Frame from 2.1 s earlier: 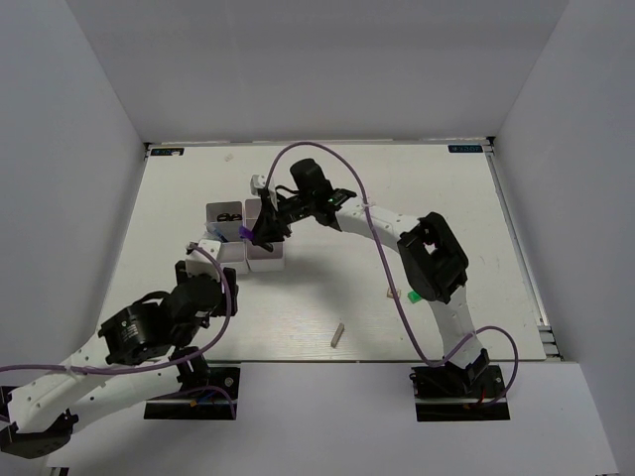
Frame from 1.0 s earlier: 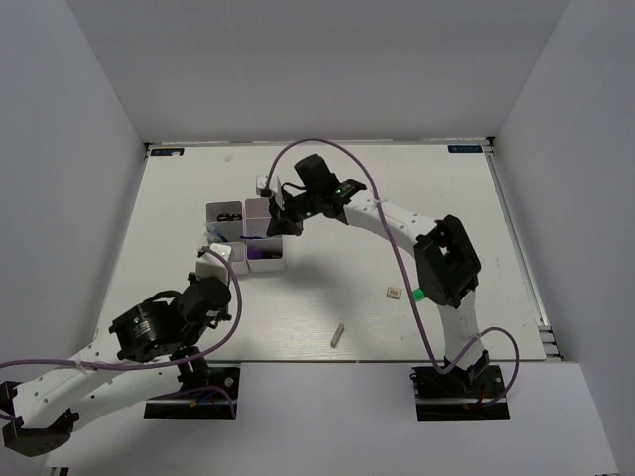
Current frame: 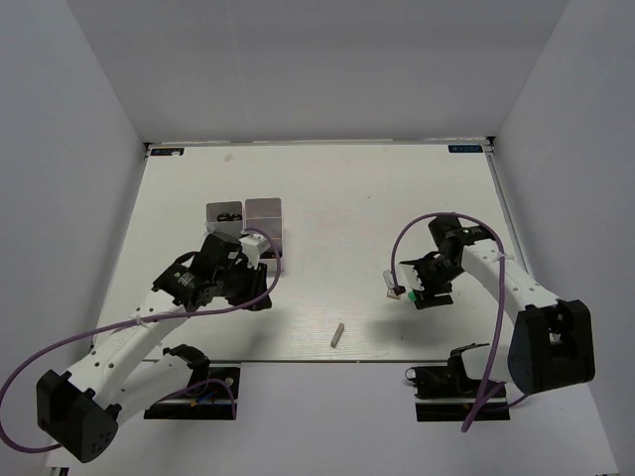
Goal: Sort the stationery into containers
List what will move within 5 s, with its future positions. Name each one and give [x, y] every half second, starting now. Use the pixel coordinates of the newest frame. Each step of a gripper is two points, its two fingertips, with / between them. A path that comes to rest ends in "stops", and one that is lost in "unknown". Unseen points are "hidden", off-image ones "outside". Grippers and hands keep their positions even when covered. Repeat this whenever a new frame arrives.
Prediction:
green-capped highlighter: [427, 290] [427, 290] [427, 290] [380, 253] [281, 238] [255, 239] [264, 251] stops
robot's left gripper: [263, 301]/[271, 304] [261, 306]/[269, 309] [257, 309]/[265, 311] [256, 303]/[262, 305] [247, 289]/[251, 290] [241, 288]/[245, 290] [241, 290]/[246, 292] [263, 296]/[263, 296] [303, 316]/[323, 330] [325, 317]/[345, 331] [337, 326]/[339, 328]
robot's right gripper: [426, 306]/[416, 282] [426, 303]/[417, 285] [427, 301]/[423, 294] [373, 250]/[371, 242] [271, 237]/[270, 230] [245, 238]/[244, 232] [259, 251]/[258, 241] [281, 214]/[281, 214] [395, 280]/[400, 276] [402, 281]/[410, 277] [405, 277]/[414, 274]

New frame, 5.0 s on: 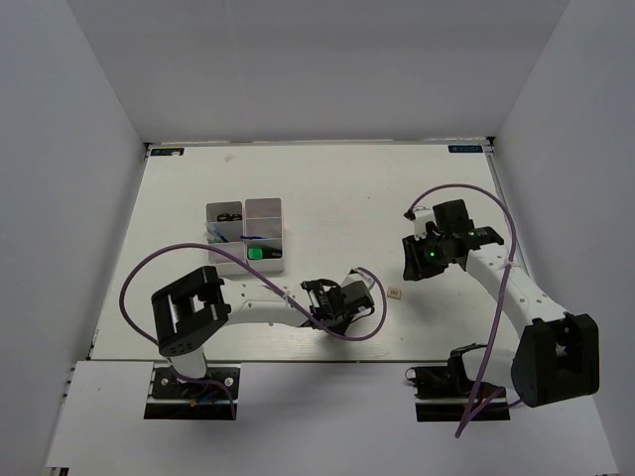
robot's left gripper: [337, 326]/[339, 328] [276, 266]/[279, 266] [231, 244]/[234, 245] [233, 241]/[235, 242] [228, 238]/[230, 239] [221, 235]/[232, 241] [225, 238]/[243, 242] [224, 287]/[245, 292] [218, 285]/[239, 289] [195, 280]/[219, 280] [182, 279]/[206, 277]
robot's right gripper: [404, 277]/[413, 274] [406, 276]/[410, 274] [405, 279]/[411, 277] [402, 280]/[414, 275] [398, 281]/[417, 274] [399, 281]/[418, 273] [398, 291]/[408, 280] [389, 298]/[398, 282] [393, 288]/[394, 284] [323, 240]/[324, 235] [232, 263]/[232, 258]

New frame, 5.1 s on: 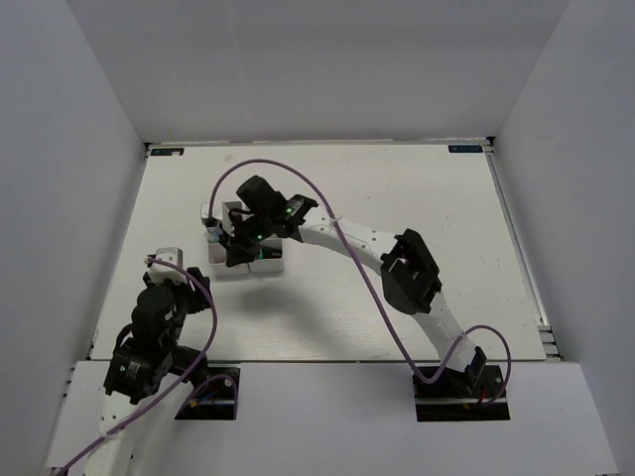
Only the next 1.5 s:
robot's left gripper: [181, 279]/[206, 277] [181, 279]/[206, 277] [182, 279]/[206, 277] [209, 277]/[209, 277]
robot's right gripper: [227, 263]/[227, 258] [219, 251]/[219, 246] [225, 260]/[226, 246] [256, 227]/[266, 200]

